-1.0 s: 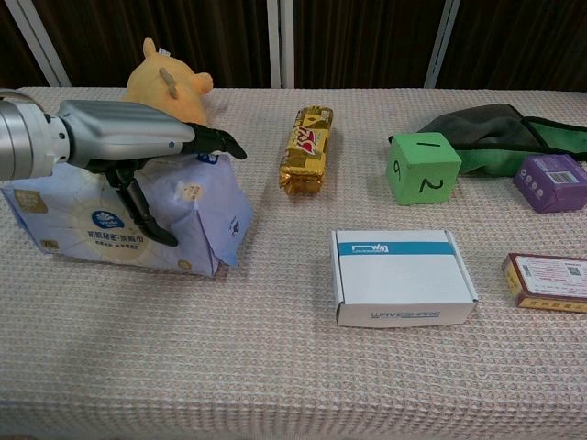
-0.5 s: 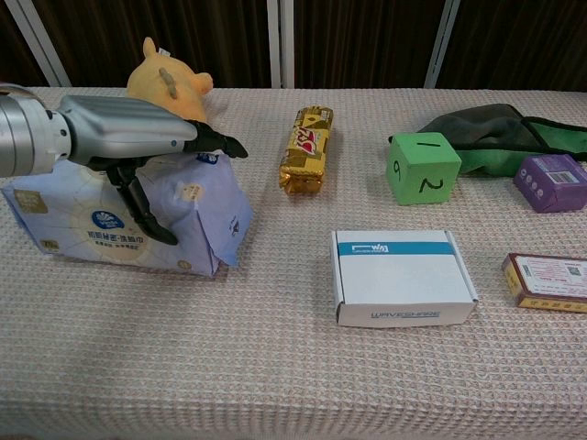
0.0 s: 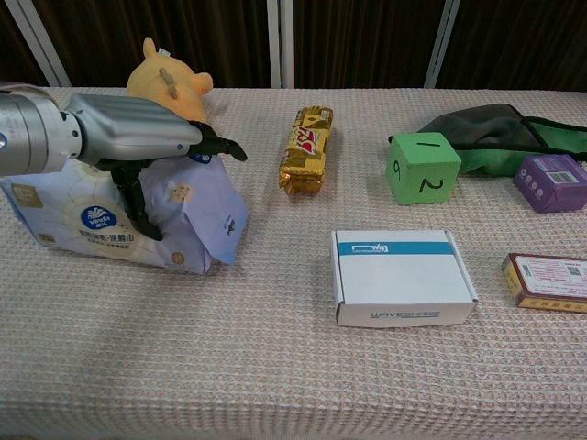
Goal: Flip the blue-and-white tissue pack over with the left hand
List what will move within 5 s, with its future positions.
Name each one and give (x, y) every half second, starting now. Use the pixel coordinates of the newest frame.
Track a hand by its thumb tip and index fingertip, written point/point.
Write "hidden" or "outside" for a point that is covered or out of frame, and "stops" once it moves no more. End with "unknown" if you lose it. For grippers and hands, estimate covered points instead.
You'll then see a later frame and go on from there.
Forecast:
blue-and-white tissue pack: (127, 199) (172, 151) (167, 144) (127, 154) (115, 156) (113, 157) (125, 161) (145, 168) (159, 145) (112, 95) (89, 142)
left robot hand: (160, 238)/(245, 159) (179, 168)/(251, 58) (154, 121)/(186, 7) (105, 135)/(137, 16) (67, 125)/(97, 5) (38, 120)/(61, 3) (59, 132)/(101, 22) (108, 168)/(203, 69) (131, 144)/(200, 30) (83, 94)/(94, 4) (59, 152)/(61, 43)

